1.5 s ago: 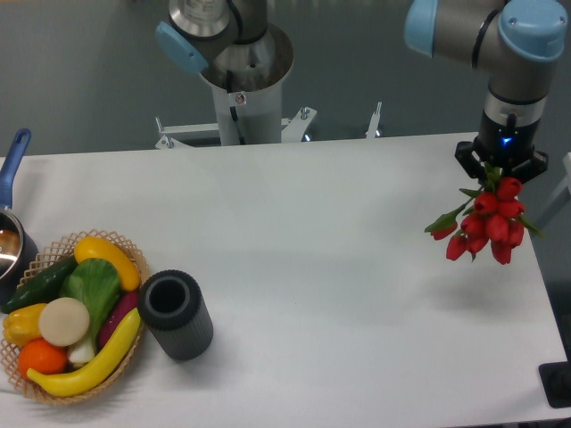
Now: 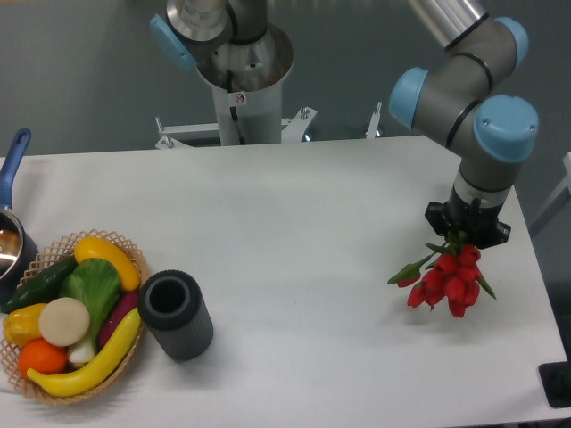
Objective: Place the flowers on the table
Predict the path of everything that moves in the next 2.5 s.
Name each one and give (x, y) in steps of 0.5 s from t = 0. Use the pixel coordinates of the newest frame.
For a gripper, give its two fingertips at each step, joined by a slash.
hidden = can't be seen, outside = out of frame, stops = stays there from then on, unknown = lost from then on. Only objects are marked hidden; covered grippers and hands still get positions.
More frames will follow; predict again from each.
bouquet of red tulips: (448, 269) (440, 278) (436, 283) (433, 287) stops
black robot gripper: (458, 246)/(468, 248) (451, 249)/(470, 253) (449, 241)/(489, 250) (450, 230)/(506, 244) (462, 215)/(517, 231) (463, 213)/(518, 230)

